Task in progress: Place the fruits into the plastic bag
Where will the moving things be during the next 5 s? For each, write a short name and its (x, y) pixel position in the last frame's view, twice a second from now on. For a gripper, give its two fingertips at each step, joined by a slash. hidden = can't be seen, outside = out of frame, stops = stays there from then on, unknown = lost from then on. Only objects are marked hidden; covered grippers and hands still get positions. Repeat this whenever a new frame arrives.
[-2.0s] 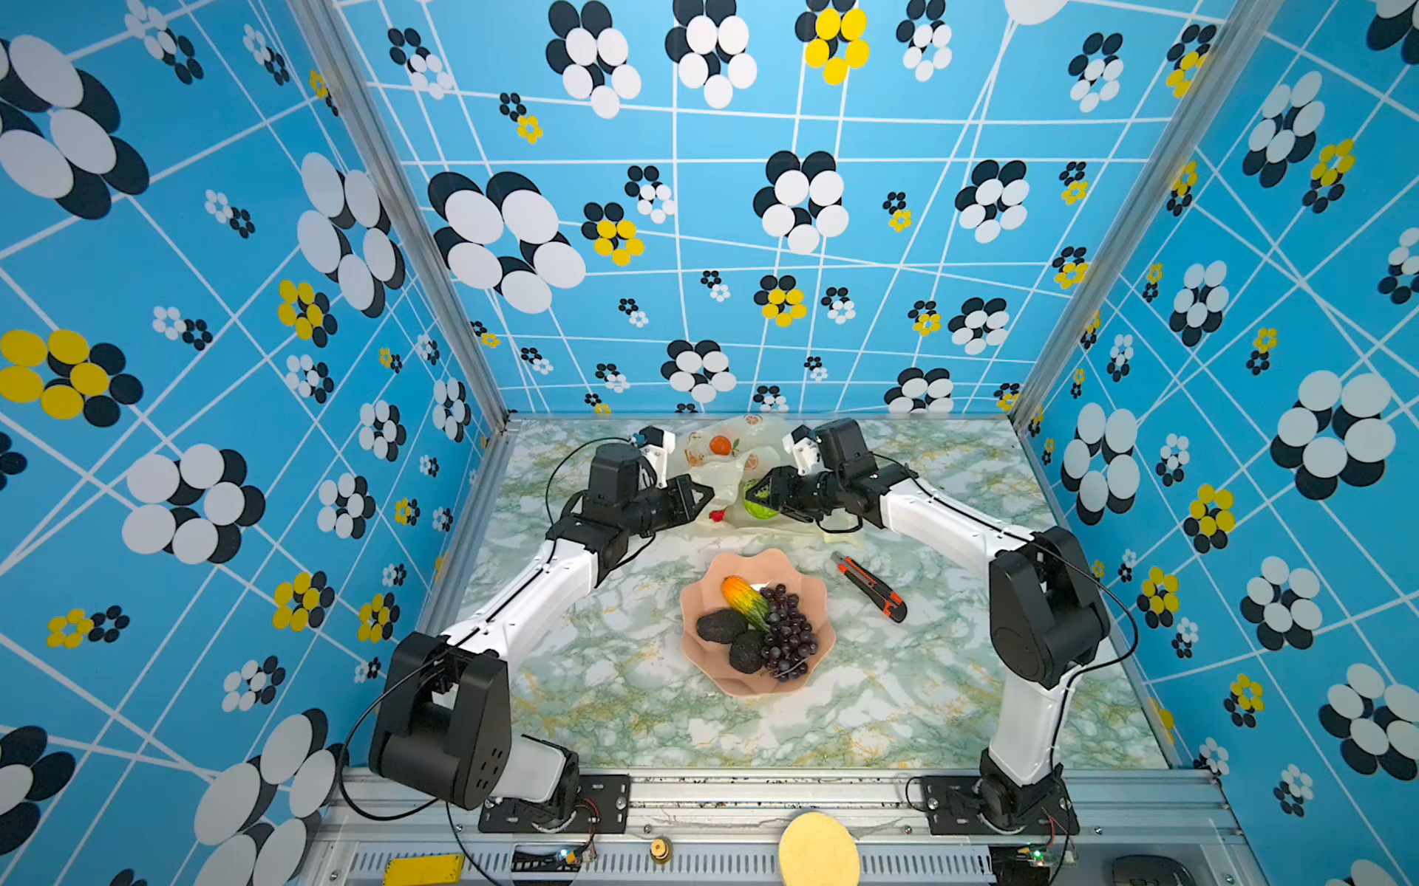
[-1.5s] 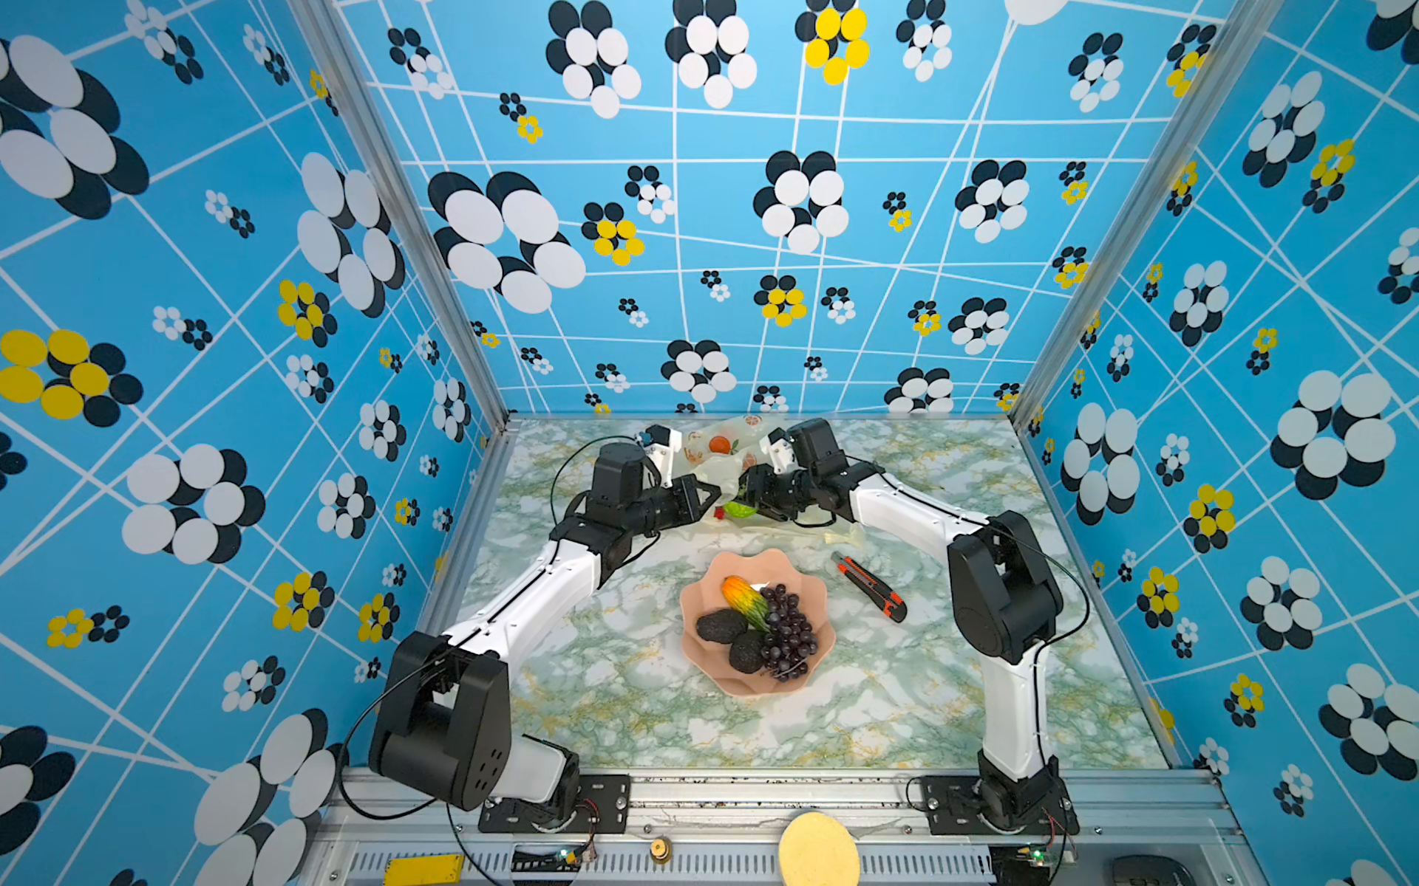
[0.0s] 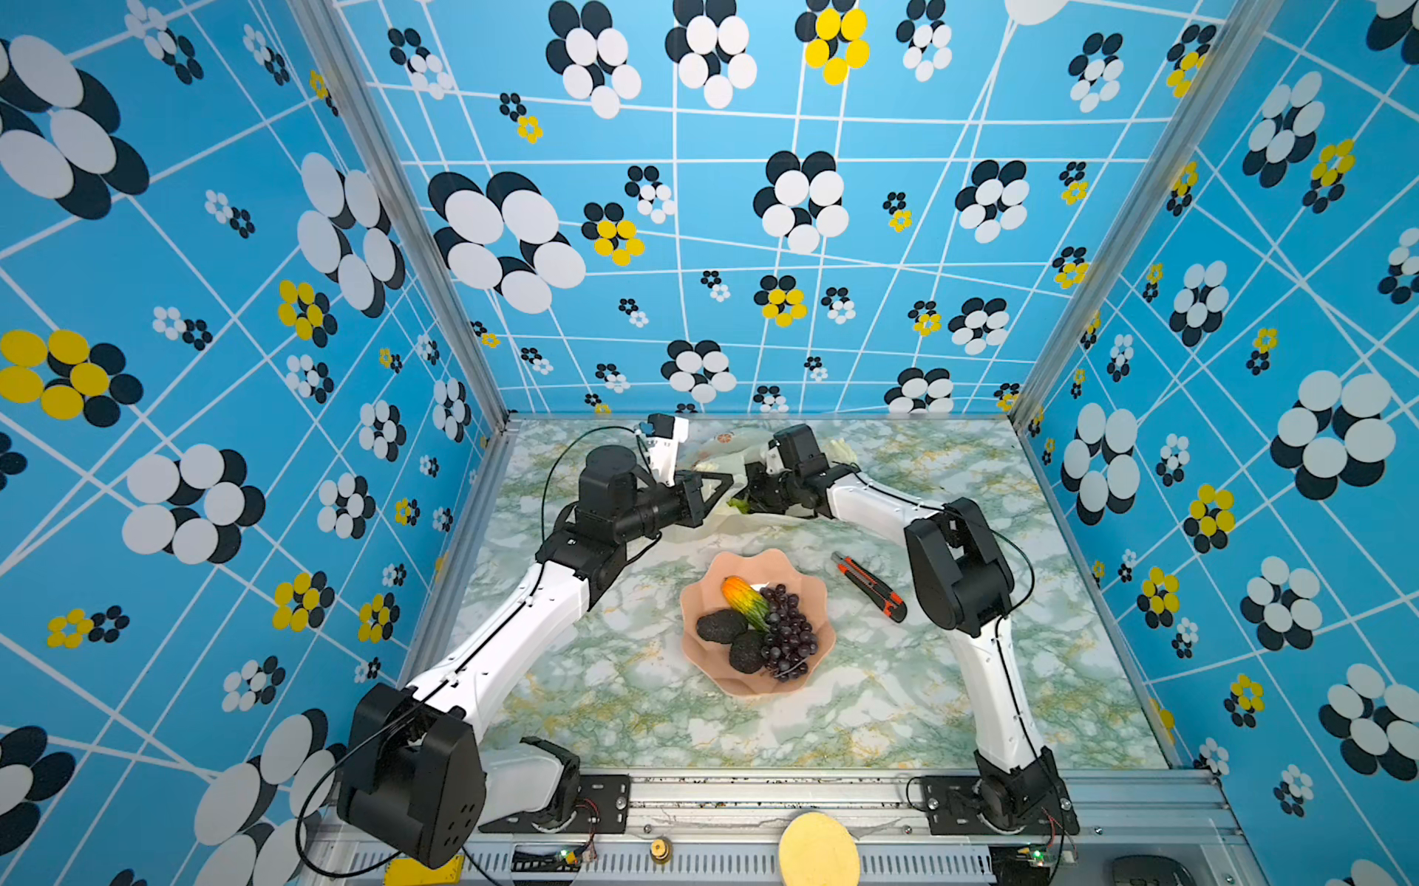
robot's right gripper: (721, 489)/(739, 504) (722, 486)/(747, 507) (723, 495)/(757, 517) (732, 479)/(772, 492) (744, 477)/(786, 486) (772, 475)/(816, 474) (791, 477)/(834, 470) (796, 528)/(839, 519) (782, 601)/(826, 586) (775, 625)/(820, 608) (775, 635)/(818, 620)

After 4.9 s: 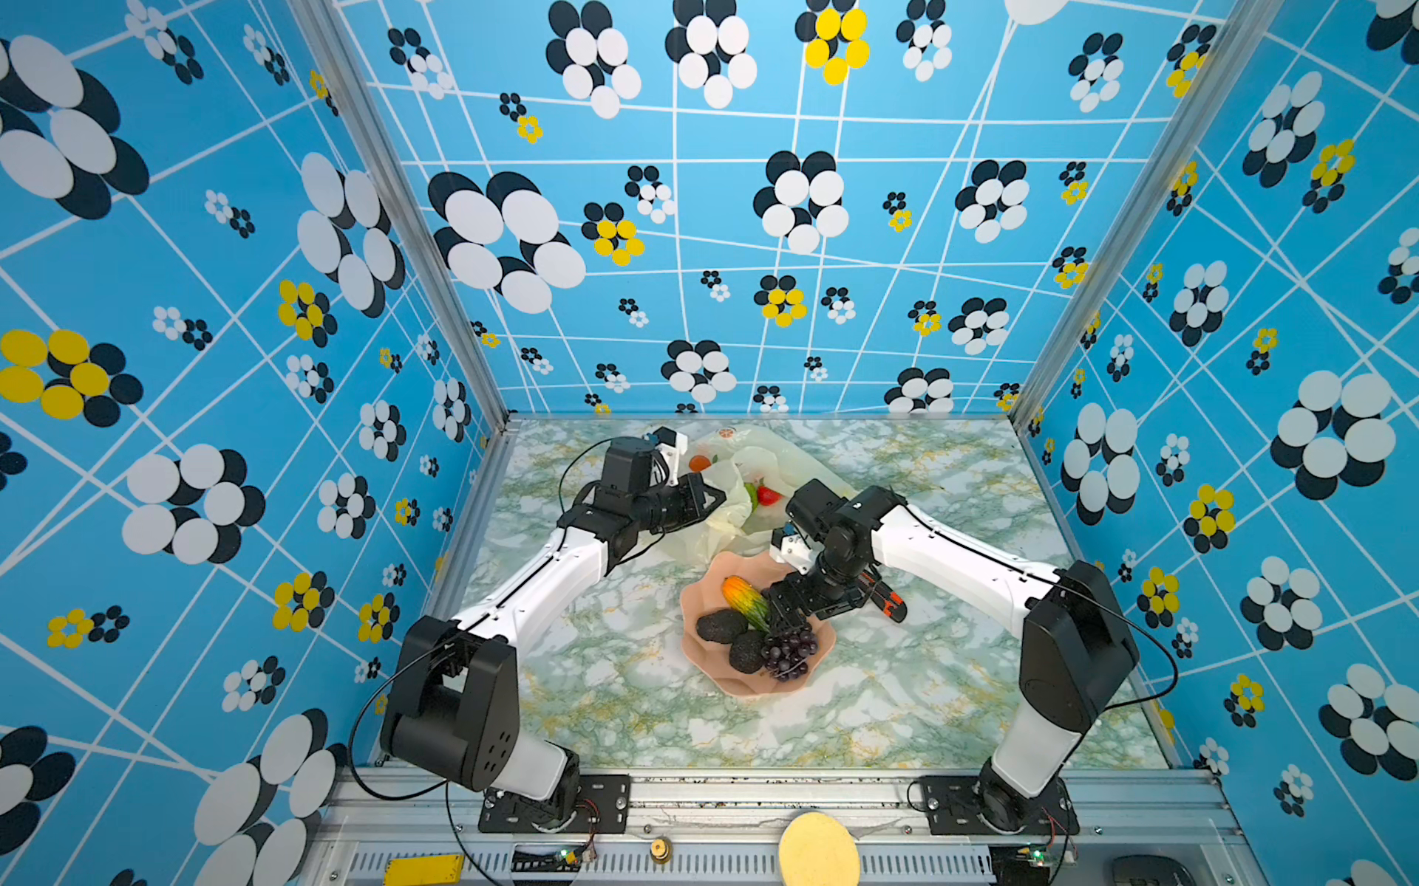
robot's right gripper: (774, 632)/(818, 618) (773, 647)/(817, 634) (771, 656)/(813, 642) (775, 650)/(803, 640) (770, 634)/(788, 627) (771, 624)/(784, 621) (775, 612)/(783, 611) (775, 619)/(803, 614) (758, 651)/(793, 639) (753, 639)/(790, 627) (767, 622)/(781, 620)

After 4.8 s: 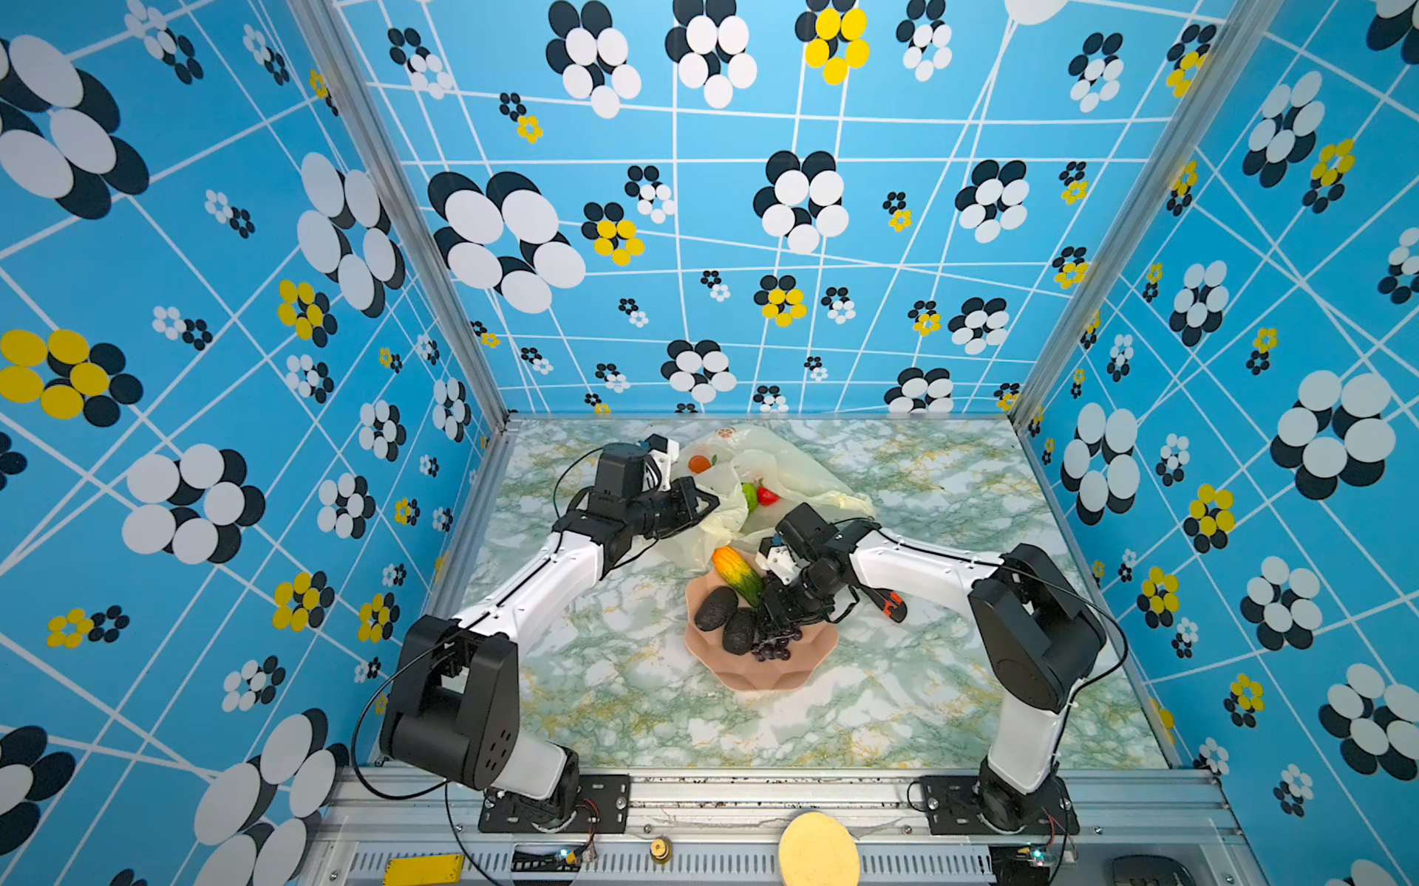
bunch of purple grapes: (776, 620) (778, 615) (770, 614) (769, 605) (769, 565) (763, 481) (755, 495) (754, 511) (756, 523) stops
robot's right gripper: (761, 630)/(783, 625) (770, 617)/(782, 616) (762, 604)/(768, 605) (761, 587)/(764, 588) (766, 531)/(769, 532) (766, 450)/(768, 452) (752, 466)/(755, 468) (756, 489)/(759, 491) (759, 495)/(768, 498) (753, 488)/(789, 494) (757, 496)/(801, 482)

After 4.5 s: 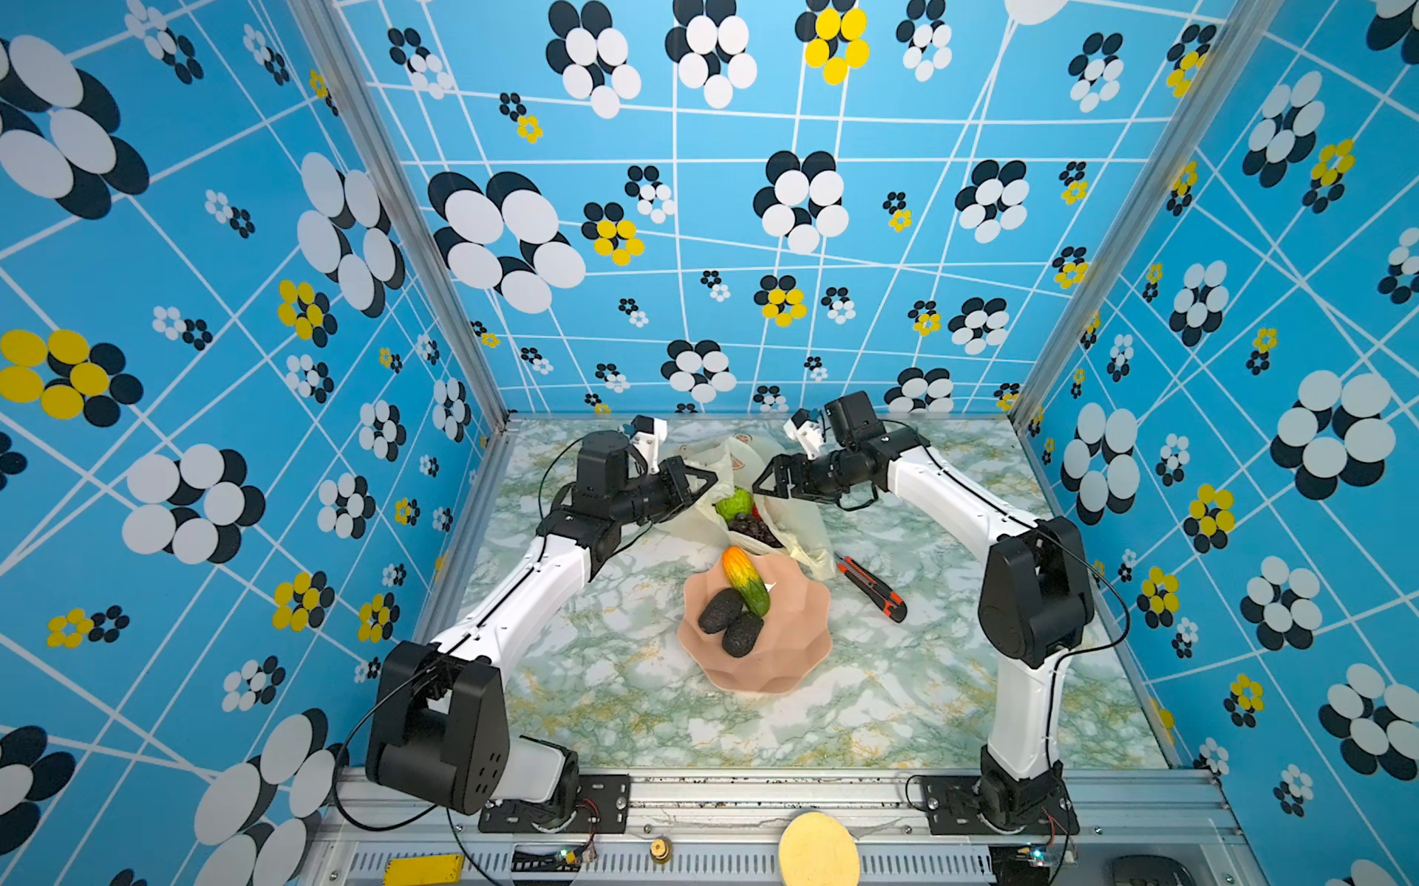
robot's right gripper: (755, 489)/(791, 494) (758, 496)/(803, 482) (770, 488)/(804, 477) (783, 541)/(793, 537) (845, 465)/(846, 464) (858, 469)/(860, 470) (867, 447)/(897, 451) (769, 547)/(793, 539) (749, 591)/(769, 580) stops

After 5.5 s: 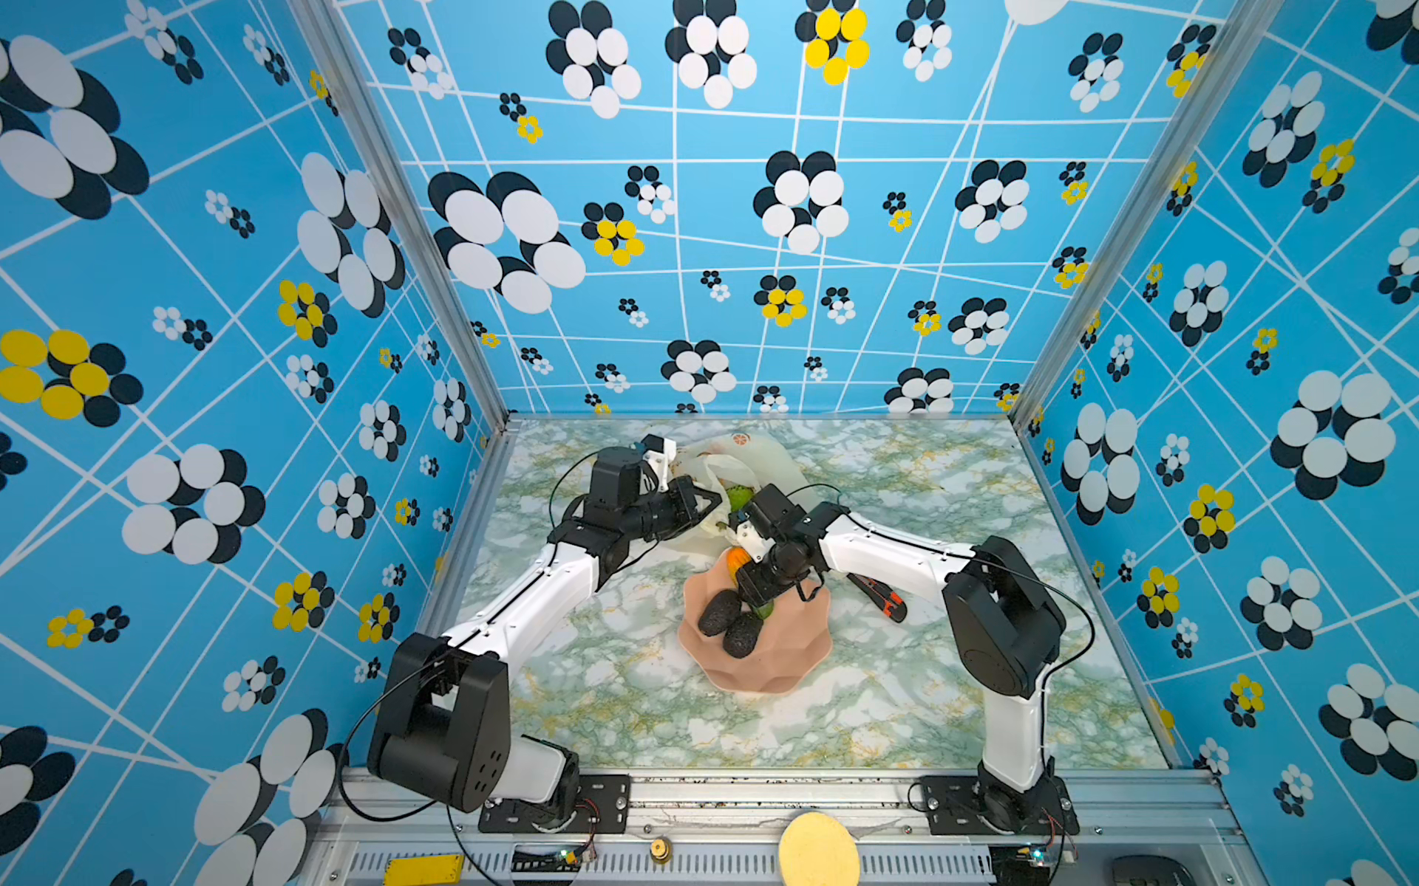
orange-green mango: (747, 578) (752, 578) (760, 578) (755, 555) (749, 531) (743, 507) (744, 511) (744, 517) (745, 518) (743, 510) (743, 505)
robot's right gripper: (742, 597)/(765, 582) (748, 593)/(765, 582) (757, 594)/(773, 582) (763, 589)/(777, 584) (742, 539)/(750, 550) (733, 503)/(736, 520) (746, 483)/(759, 493) (742, 522)/(759, 525) (732, 515)/(761, 517) (745, 511)/(776, 513) (774, 524)/(810, 496)

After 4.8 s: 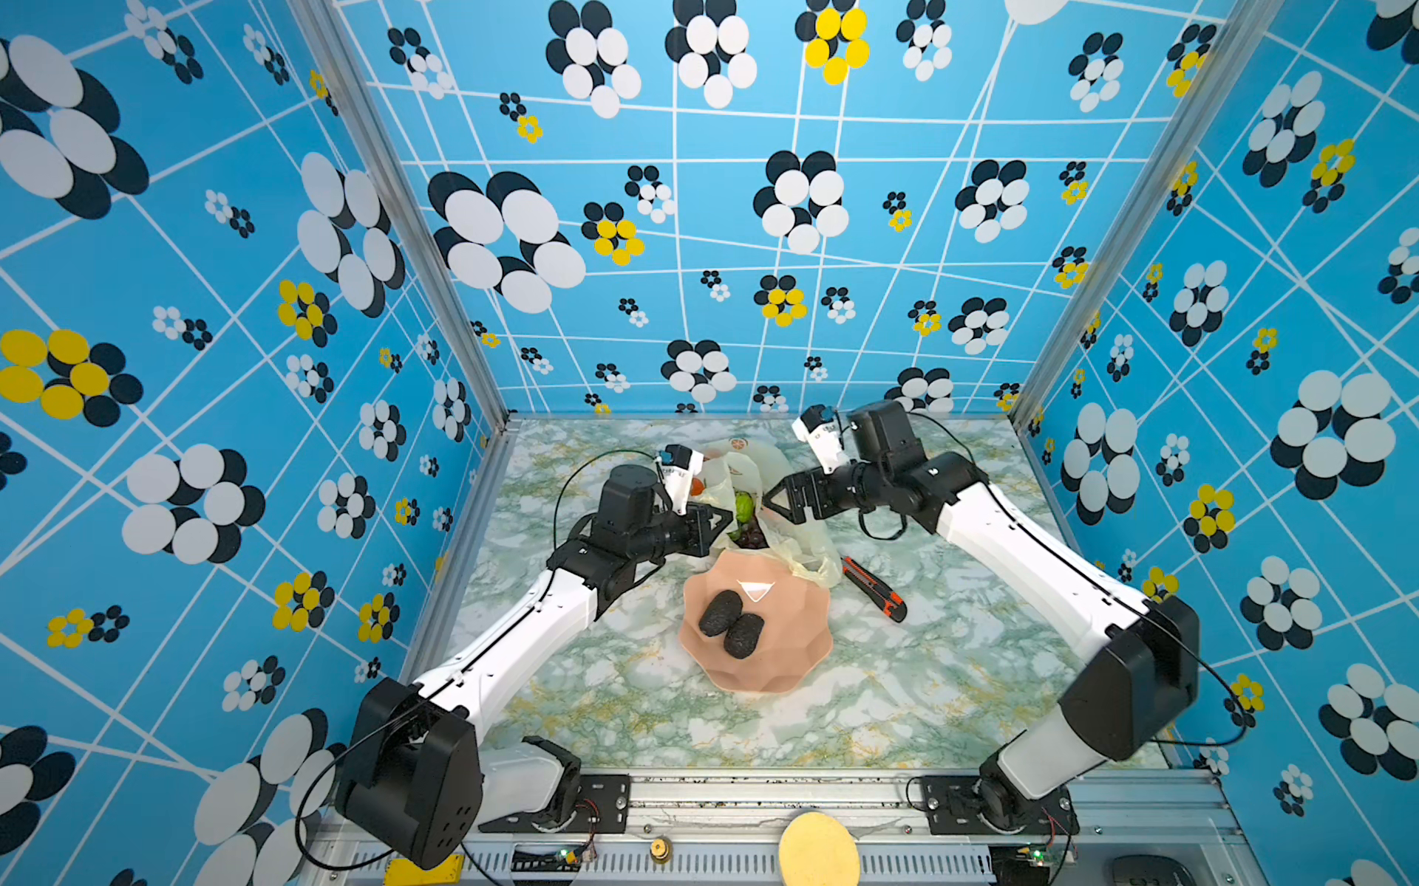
dark avocado: (743, 633) (743, 633) (743, 633) (743, 633) (743, 633) (746, 636) (749, 640) (752, 592) (755, 545) (752, 512) (743, 502)
robot's right gripper: (765, 501)/(804, 488) (774, 599)/(775, 543) (771, 648)/(749, 599) (766, 657)/(741, 619) (762, 655)/(738, 620) (757, 652)/(741, 630) (760, 656)/(745, 633) (756, 634)/(749, 607) (756, 586)/(760, 559) (747, 513)/(762, 496) (730, 514)/(747, 504)

